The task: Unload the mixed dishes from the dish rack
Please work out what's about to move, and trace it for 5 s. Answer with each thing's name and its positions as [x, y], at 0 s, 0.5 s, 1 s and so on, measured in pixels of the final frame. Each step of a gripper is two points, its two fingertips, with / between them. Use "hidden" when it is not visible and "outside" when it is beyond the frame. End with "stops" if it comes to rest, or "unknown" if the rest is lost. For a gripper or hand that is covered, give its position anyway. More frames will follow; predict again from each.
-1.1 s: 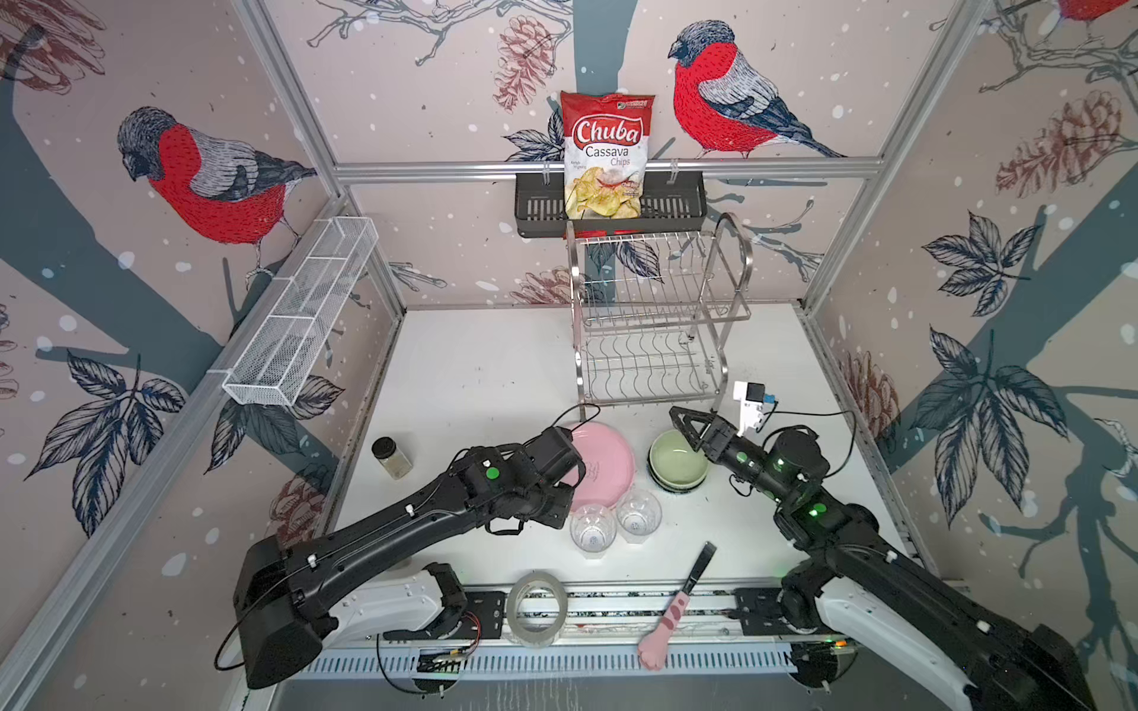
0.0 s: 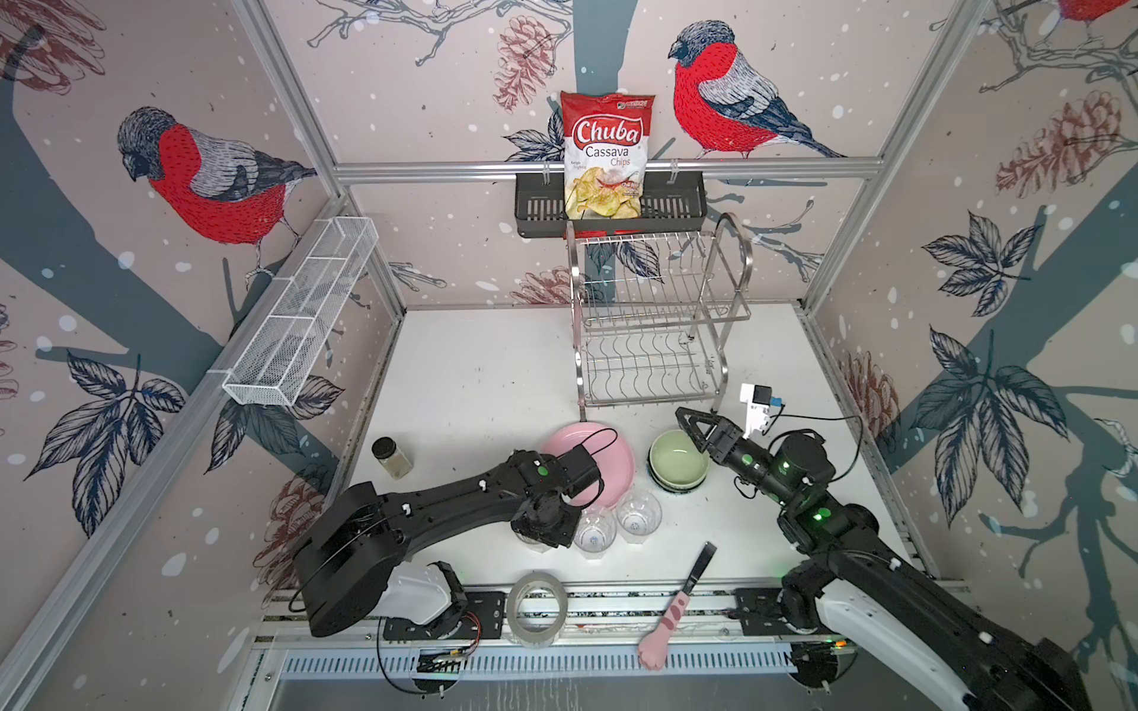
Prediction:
robot's left gripper: [554, 537]/[559, 539] [557, 533]/[565, 536] [563, 519]/[576, 525] [563, 501]/[577, 507] [556, 469]/[572, 474] [512, 415]/[555, 421] [506, 387]/[560, 392] [479, 388]/[535, 389] [476, 415]/[530, 420] [457, 417]/[510, 416] [445, 419]/[494, 415]
robot's right gripper: [679, 410]/[690, 418] [682, 409]/[694, 417] [685, 411]/[696, 418] [687, 412]/[698, 420] [688, 409]/[699, 417] [699, 396]/[716, 406] [730, 378]/[753, 385] [742, 379]/[783, 388] [746, 393]/[796, 403] [755, 401]/[806, 415] [761, 401]/[810, 417]

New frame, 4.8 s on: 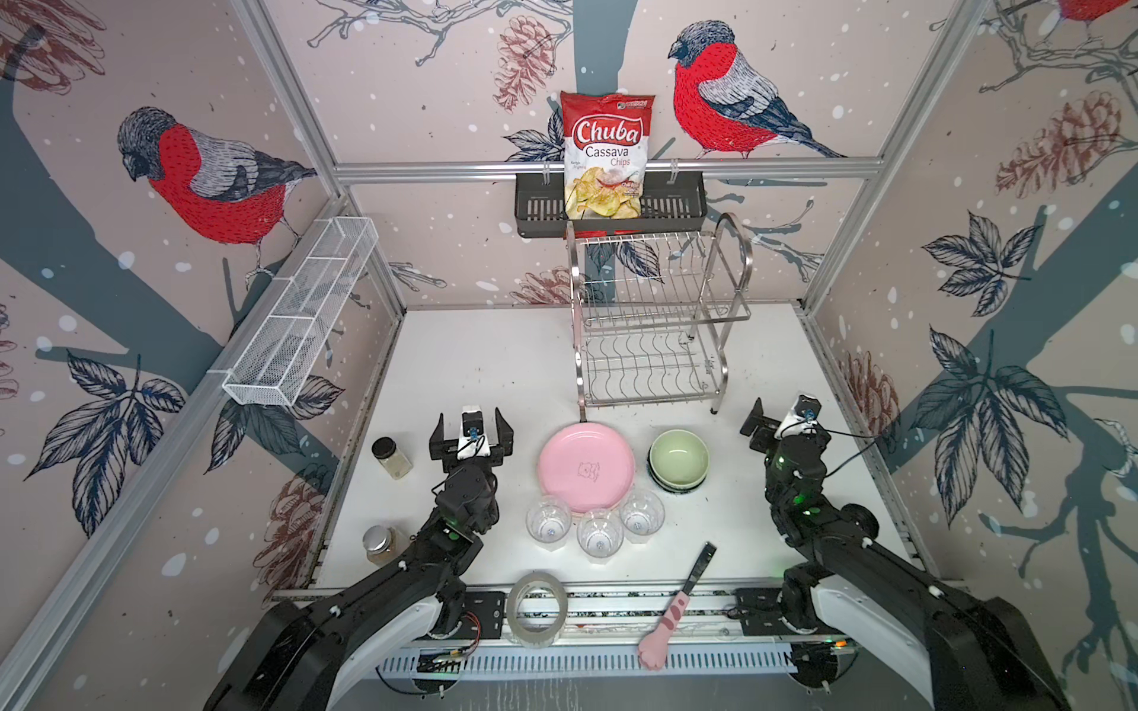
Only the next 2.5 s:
robot's left gripper: [444, 415]/[494, 410] [436, 423]/[483, 416] [437, 410]/[483, 404] [427, 402]/[473, 392] [433, 400]/[477, 393] unknown

